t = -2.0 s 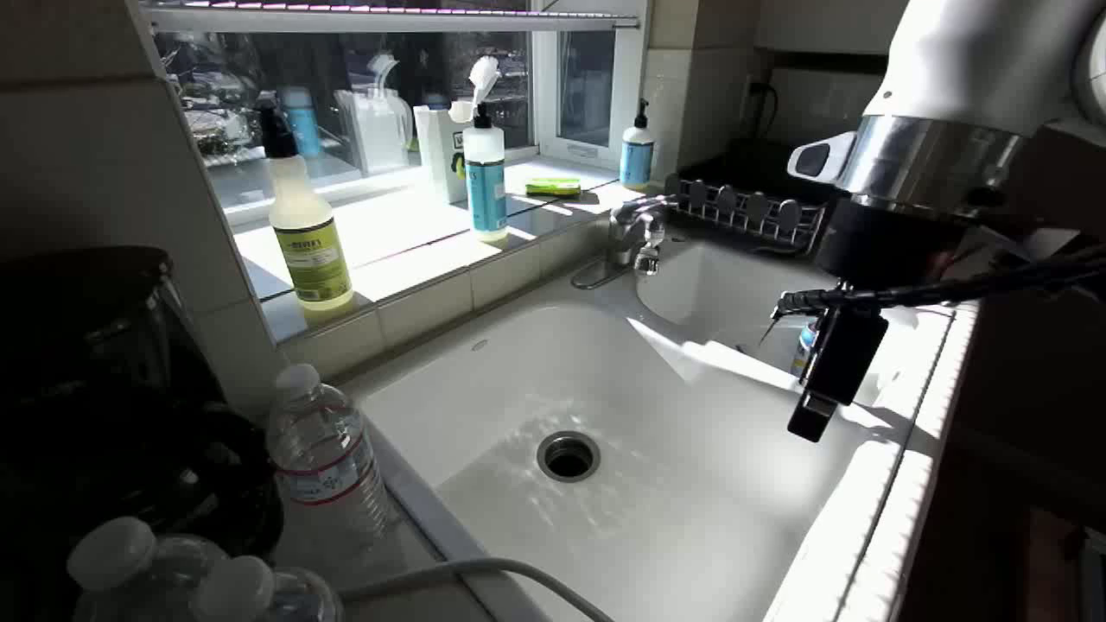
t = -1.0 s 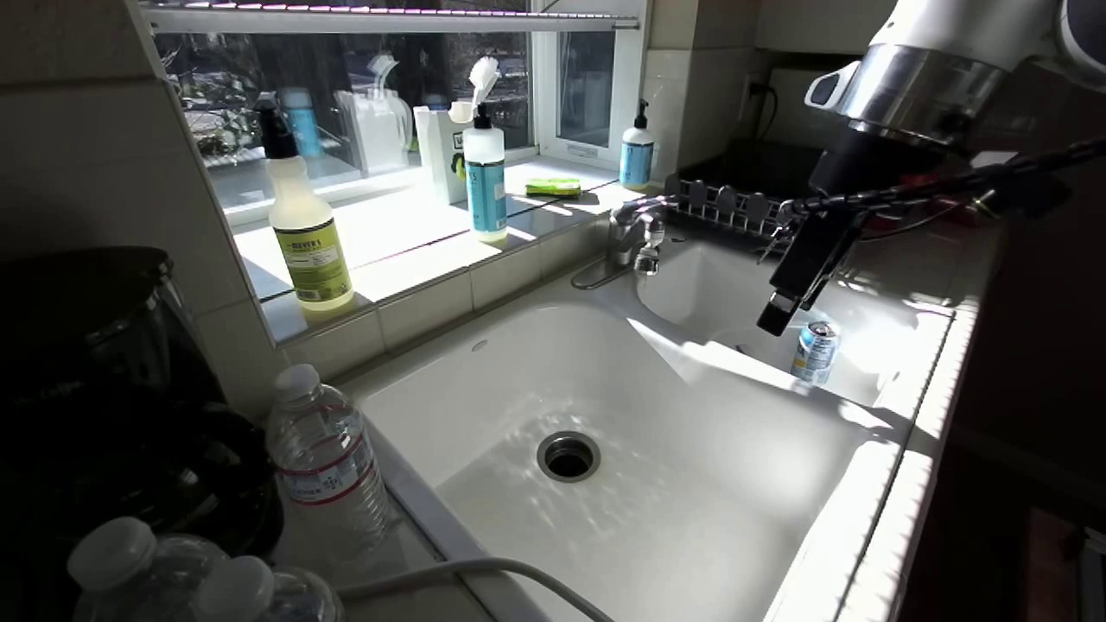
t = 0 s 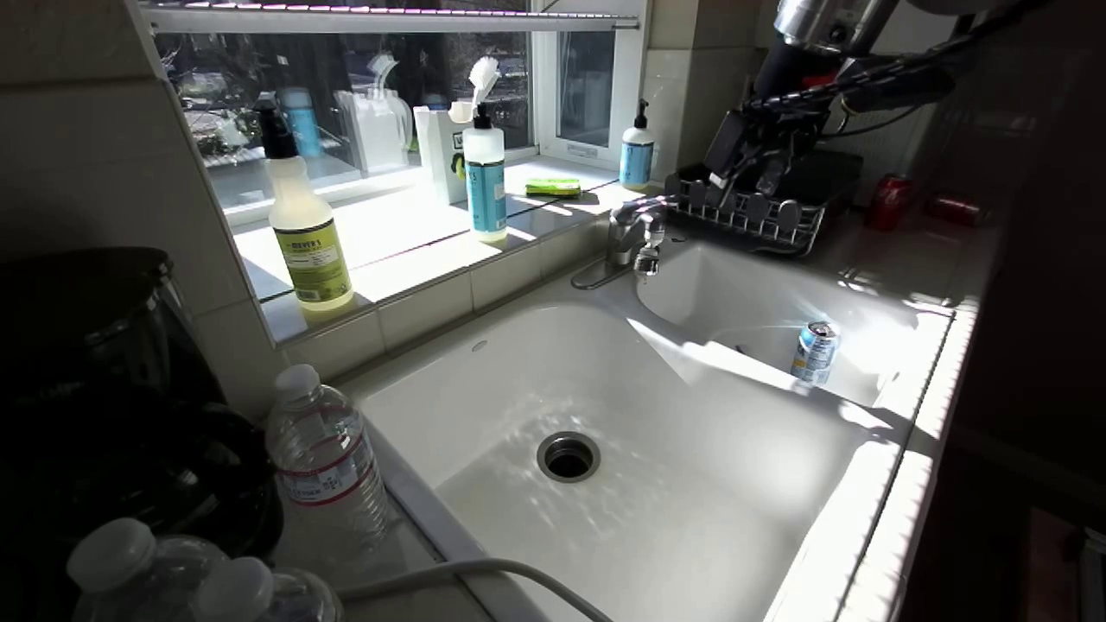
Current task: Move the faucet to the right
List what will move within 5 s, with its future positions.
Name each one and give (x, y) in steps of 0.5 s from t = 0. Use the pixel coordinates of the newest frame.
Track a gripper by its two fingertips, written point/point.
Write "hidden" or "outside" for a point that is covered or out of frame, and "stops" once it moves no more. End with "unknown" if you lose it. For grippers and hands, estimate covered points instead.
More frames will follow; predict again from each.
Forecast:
gripper: (761, 190)/(714, 203) (713, 200)/(663, 208) (688, 211)/(635, 213) (686, 220)/(629, 217) (699, 228)/(638, 224) (710, 227)/(647, 223) (711, 225)/(648, 221) (710, 225)/(648, 221) (708, 228)/(646, 222) (710, 230)/(649, 223) (721, 228)/(663, 224)

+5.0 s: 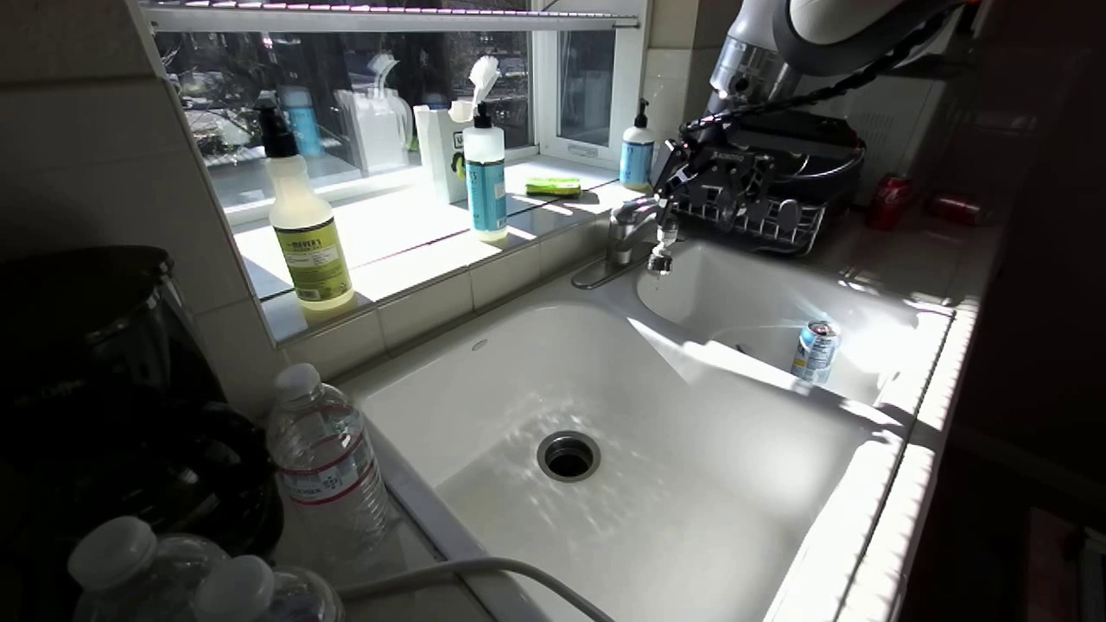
chrome faucet spout: (650, 238) (659, 237) (669, 235) (678, 233) (687, 229) (693, 226) (698, 224) stops
gripper: (721, 228)/(663, 224) (738, 226)/(683, 225) (752, 222)/(700, 225) (764, 223)/(715, 229) (775, 228)/(728, 235) (786, 224)/(740, 232) (796, 219)/(754, 230) (806, 217)/(765, 227) (825, 193)/(782, 202) (849, 138)/(802, 148) (881, 96)/(815, 108)

